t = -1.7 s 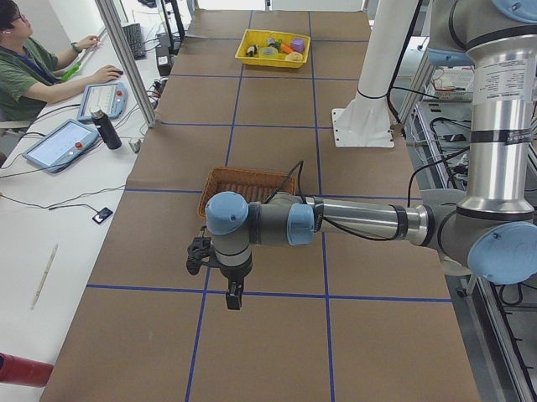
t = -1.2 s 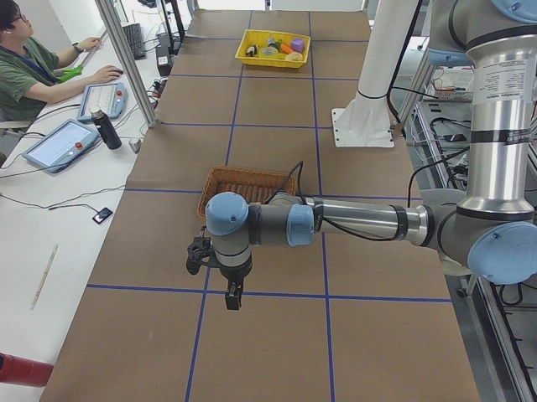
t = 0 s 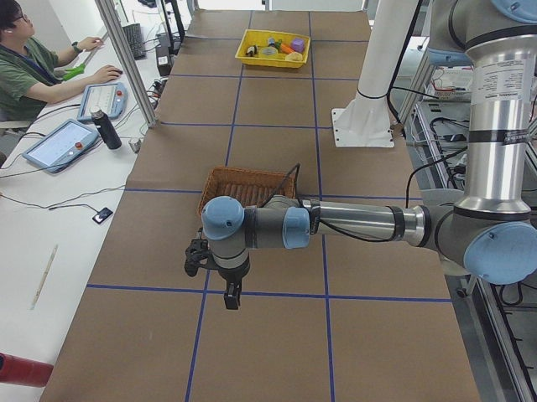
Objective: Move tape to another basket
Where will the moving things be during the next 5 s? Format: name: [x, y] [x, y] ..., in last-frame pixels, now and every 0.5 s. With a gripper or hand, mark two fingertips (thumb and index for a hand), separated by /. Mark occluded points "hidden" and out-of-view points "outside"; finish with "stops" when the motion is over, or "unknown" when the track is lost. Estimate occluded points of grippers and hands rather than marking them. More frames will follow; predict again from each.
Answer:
yellow tape roll: [268, 54] [268, 54] [268, 54] [268, 54] [268, 54] [268, 54] [268, 54] [268, 54] [267, 51] [264, 46] [261, 42]
human hand on the left: [98, 44]/[104, 41] [115, 39]/[122, 35] [128, 34]/[136, 31] [128, 34]/[137, 30] [129, 33]/[137, 30] [129, 34]/[137, 30] [128, 36]/[136, 34] [128, 39]/[134, 37] stops
robot's left gripper: [236, 303]/[241, 272] [228, 297]/[233, 266] [227, 310]/[233, 278] [226, 314]/[232, 283] [226, 315]/[232, 283] [226, 315]/[232, 283] [227, 315]/[233, 283] [227, 315]/[233, 284] [227, 315]/[233, 284] [226, 315]/[232, 283] [222, 310]/[228, 279]
robot's right gripper: [265, 7]/outside [261, 19]/[257, 12] [262, 30]/[256, 24] [265, 43]/[256, 39] [267, 51]/[258, 47] [268, 53]/[257, 50] [267, 53]/[257, 50] [268, 54]/[258, 50] [266, 54]/[263, 53] [263, 50]/[261, 49] [258, 40]/[256, 40]

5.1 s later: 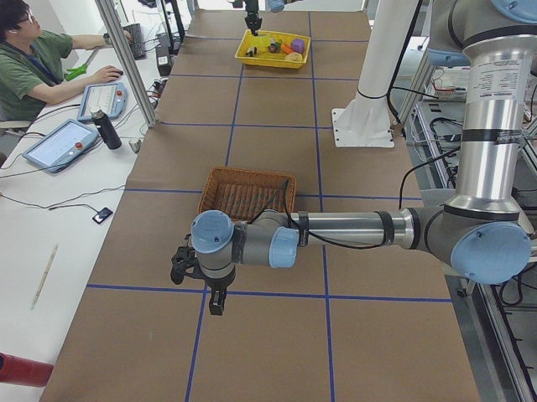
yellow tape roll: [261, 41] [251, 37] [241, 33] [241, 36] [246, 41] [253, 46] [262, 49] [271, 52] [276, 47] [278, 44] [279, 42]
robot's left gripper: [220, 308]/[226, 278] [191, 295]/[198, 264] [182, 251]/[185, 222] [191, 214]/[190, 186] [192, 170]/[186, 143] [210, 121]/[198, 98] [241, 98]/[230, 77] [253, 84]/[239, 64] [260, 72]/[246, 51] [269, 60]/[254, 40] [271, 55]/[256, 36]
robot's right gripper: [257, 40]/[255, 39] [246, 37]/[245, 37] [239, 34]/[239, 34] [239, 34]/[239, 35] [245, 46]/[245, 48] [253, 49]/[253, 51] [259, 53]/[260, 56] [270, 56]/[270, 59] [274, 52]/[274, 56] [277, 49]/[276, 53] [277, 48]/[277, 52]

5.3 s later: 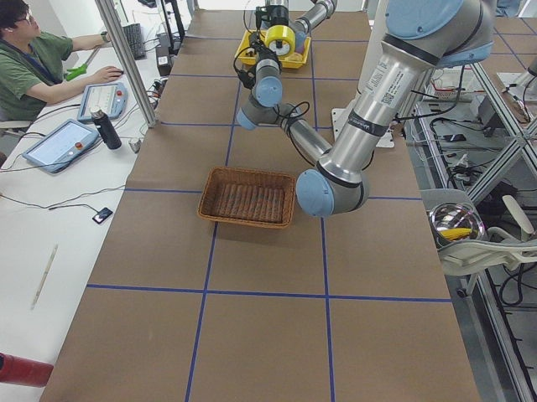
yellow tape roll: [280, 40] [280, 40] [280, 40] [280, 40] [280, 40] [280, 40] [281, 41] [281, 41] [281, 41] [271, 50] [256, 65]
human hand on the left: [123, 39]/[128, 36] [123, 39]/[128, 36] [123, 39]/[128, 36] [123, 39]/[128, 36] [123, 39]/[128, 36] [121, 36]/[126, 33] [119, 33]/[124, 29] [96, 34]/[101, 32] [38, 43]/[43, 47] outside outside
human hand on the right: [112, 69]/[122, 72] [112, 69]/[122, 72] [112, 69]/[122, 72] [111, 68]/[122, 72] [111, 68]/[122, 71] [100, 68]/[110, 71] [85, 68]/[93, 71] [62, 65]/[69, 69] [26, 58]/[33, 63] outside outside
robot's left gripper: [273, 53]/[258, 35] [276, 49]/[260, 31] [277, 45]/[263, 30] [277, 42]/[267, 31] [277, 41]/[268, 32] [275, 41]/[269, 35] [274, 39]/[270, 35] [274, 39]/[271, 35] [274, 39]/[270, 35] [268, 39]/[265, 35] [254, 52]/[252, 47]
robot's right gripper: [278, 47]/[277, 51] [278, 47]/[277, 51] [278, 47]/[277, 51] [278, 47]/[277, 51] [277, 47]/[277, 51] [277, 47]/[277, 51] [277, 47]/[277, 51] [275, 42]/[275, 53] [276, 37]/[275, 54] [274, 35]/[273, 50] [256, 25]/[255, 38]

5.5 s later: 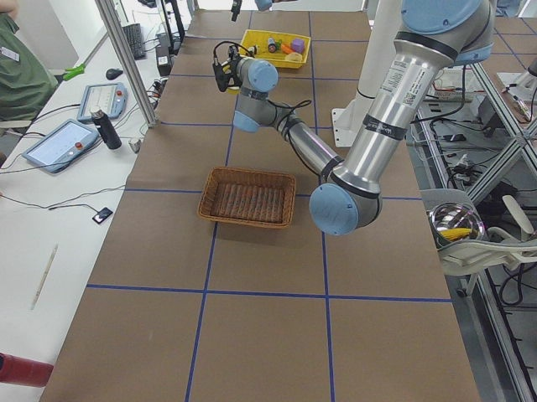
yellow tape roll: [240, 80] [233, 106] [226, 133] [235, 161] [238, 175] [239, 186] [243, 192] [247, 196] stops
robot's left gripper: [231, 68]/[230, 62] [225, 93]/[224, 87] [221, 122]/[220, 118] [234, 155]/[234, 152] [241, 168]/[241, 164] [238, 179]/[238, 175] [241, 185]/[241, 182] [248, 187]/[248, 175] [238, 183]/[242, 168] [218, 218]/[226, 199] [215, 262]/[223, 236]
robot's right gripper: [232, 13]/[233, 22] [224, 6]/[225, 8] [226, 7]/[226, 1] [244, 12]/[242, 3] [252, 15]/[250, 6] [256, 18]/[254, 10] [256, 18]/[254, 10] [256, 18]/[255, 11] [258, 17]/[257, 11] [257, 13]/[257, 7] [258, 7]/[259, 1]

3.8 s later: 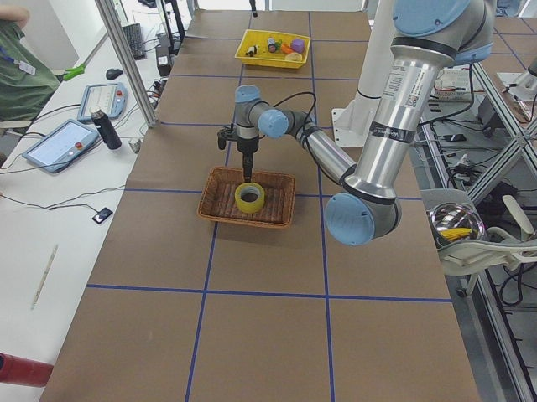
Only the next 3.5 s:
human hand on the left: outside outside outside [35, 93]/[37, 99] [26, 85]/[24, 92] [25, 93]/[25, 100] stops
human hand on the right: outside outside outside [44, 87]/[52, 90] [32, 81]/[40, 82] [36, 87]/[44, 89] stops
robot's left gripper: [247, 183]/[248, 169] [226, 198]/[232, 181] [214, 241]/[223, 218] [220, 281]/[226, 251] [223, 304]/[228, 272] [223, 307]/[228, 275] [222, 304]/[227, 273] [222, 303]/[227, 272]
robot's right gripper: [257, 19]/[256, 11] [258, 16]/[258, 10] [256, 9]/[257, 3] [263, 8]/[263, 2] [271, 11]/[270, 5] stops

